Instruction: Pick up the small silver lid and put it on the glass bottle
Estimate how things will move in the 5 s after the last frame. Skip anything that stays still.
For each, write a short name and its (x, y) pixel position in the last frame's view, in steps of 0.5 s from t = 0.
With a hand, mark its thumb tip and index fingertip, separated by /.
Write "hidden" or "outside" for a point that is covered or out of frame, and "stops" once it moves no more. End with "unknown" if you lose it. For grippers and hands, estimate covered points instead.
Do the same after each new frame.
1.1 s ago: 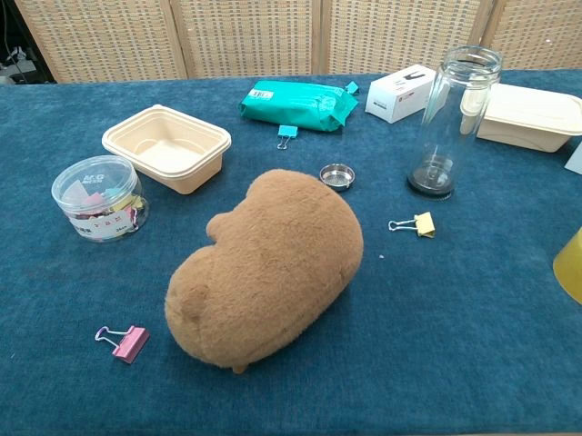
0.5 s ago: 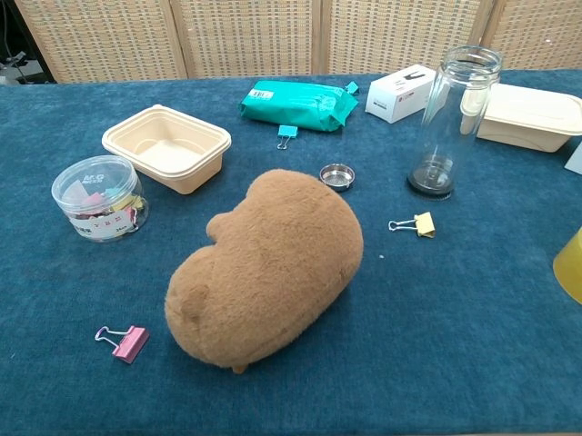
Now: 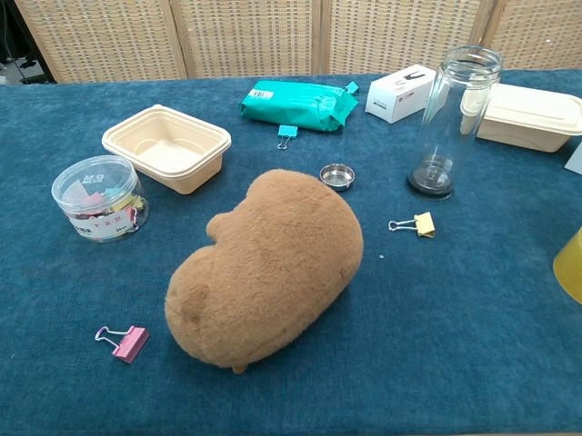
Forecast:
small silver lid: (337, 177) (337, 177) (337, 177) (337, 177) (337, 177) (337, 177) (337, 177) (337, 171) (327, 146) (316, 92) hidden
five-fingered robot hand: outside (447, 61)/(430, 0) (368, 133)/(343, 84) (346, 159)/(330, 124) (343, 165)/(334, 140) (338, 172)/(330, 152) (341, 176)/(338, 160) (339, 163)/(337, 159) (331, 139)/(328, 134) (326, 84)/(321, 78) outside

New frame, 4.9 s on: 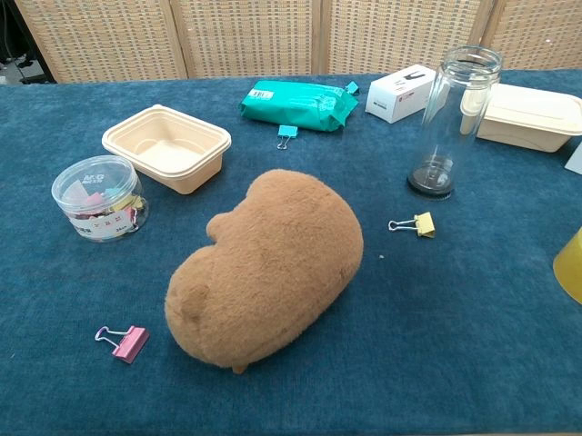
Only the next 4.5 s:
small silver lid: hidden (473, 8) (499, 36) (484, 46) (476, 55) (473, 63) stops
five-fingered robot hand: outside outside (504, 18)/(502, 11) (490, 30)/(488, 22) (482, 39)/(480, 33) (481, 48)/(476, 43) (486, 45)/(468, 43) (492, 30)/(461, 27) outside outside

